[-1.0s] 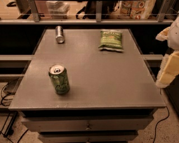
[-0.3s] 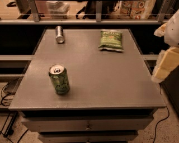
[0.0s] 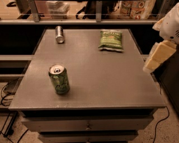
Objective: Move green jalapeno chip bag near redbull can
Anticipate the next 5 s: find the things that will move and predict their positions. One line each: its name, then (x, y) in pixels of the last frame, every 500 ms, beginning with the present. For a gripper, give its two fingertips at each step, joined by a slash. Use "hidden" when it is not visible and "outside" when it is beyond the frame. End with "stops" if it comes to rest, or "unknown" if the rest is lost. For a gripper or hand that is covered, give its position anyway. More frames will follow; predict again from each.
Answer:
green jalapeno chip bag: (111, 41) (111, 41) (111, 41) (111, 41) (111, 41) (111, 41) (111, 41) (110, 40) (106, 39) (105, 36) (99, 25)
robot gripper: (146, 70)/(154, 27) (133, 55)/(142, 23) (124, 50)/(135, 23) (118, 48)/(129, 24) (111, 47)/(123, 26) (104, 46)/(115, 27) (103, 47)/(112, 30) (103, 48)/(110, 34) (106, 46)/(108, 40) (106, 37)/(107, 34) (101, 25)/(102, 23)

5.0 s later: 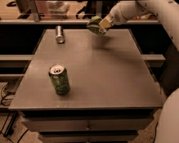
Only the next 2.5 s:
green jalapeno chip bag: (99, 25) (84, 23) (70, 26) (68, 31) (66, 37) (65, 40)
redbull can: (60, 35) (60, 35) (60, 35) (56, 34) (53, 33) (50, 33)
robot gripper: (101, 25)/(102, 23) (87, 22)/(88, 20) (73, 25)/(74, 23) (68, 31)/(71, 25) (63, 37)/(68, 27) (60, 40)/(66, 29)

